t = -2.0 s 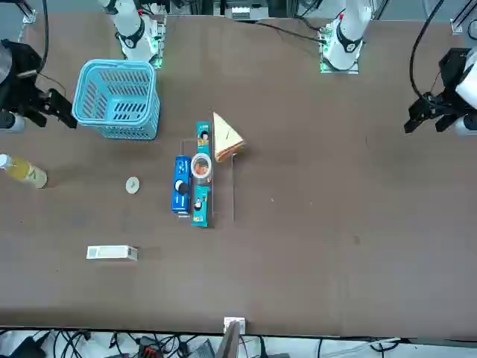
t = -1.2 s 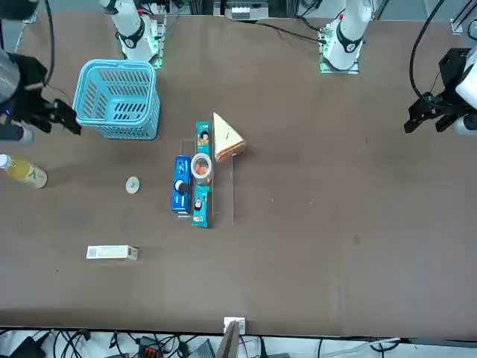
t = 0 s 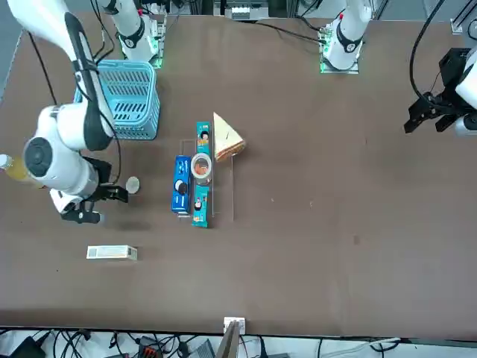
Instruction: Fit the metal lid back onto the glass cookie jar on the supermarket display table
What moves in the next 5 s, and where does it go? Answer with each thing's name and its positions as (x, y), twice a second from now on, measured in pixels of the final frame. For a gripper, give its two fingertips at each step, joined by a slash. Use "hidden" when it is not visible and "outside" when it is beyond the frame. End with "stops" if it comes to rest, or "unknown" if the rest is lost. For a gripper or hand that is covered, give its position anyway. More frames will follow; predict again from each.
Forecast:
round silver metal lid: (133, 185) (133, 185) (133, 185) (133, 185) (133, 185) (133, 185) (133, 185) (131, 187) (129, 195) (138, 195) (166, 182)
left gripper: (126, 202)/(127, 192) (137, 198)/(138, 187) (139, 191)/(141, 180) (139, 188)/(141, 178) (138, 187)/(139, 178) (137, 187)/(138, 178) (135, 186)/(135, 181) (133, 188)/(134, 183) (132, 195)/(133, 189) (141, 195)/(142, 189) (169, 182)/(170, 177)

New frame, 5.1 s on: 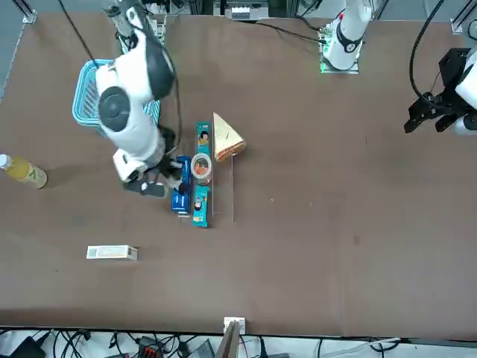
round silver metal lid: (174, 178) (192, 166) (199, 164) (205, 162) (208, 162) (207, 163) (206, 164) stops
left gripper: (177, 177)/(179, 172) (195, 166)/(198, 161) (201, 164)/(204, 159) (207, 163)/(210, 158) (209, 163)/(212, 158) (209, 163)/(211, 159) (208, 164)/(211, 160) stops

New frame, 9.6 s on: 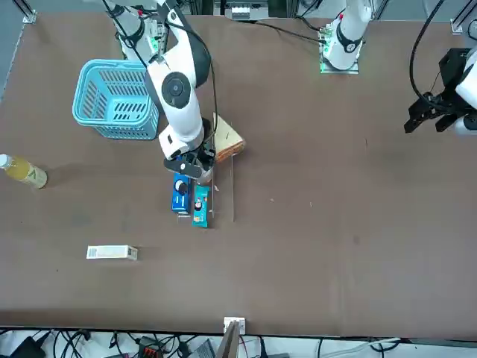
left gripper: (204, 167)/(209, 156) (204, 167)/(209, 155) (203, 167)/(207, 155) (190, 166)/(195, 153) (159, 164)/(164, 151) (127, 150)/(132, 137) (100, 124)/(104, 114) (80, 106)/(83, 98) (79, 114)/(82, 107) (78, 121)/(81, 114) (78, 124)/(81, 117)

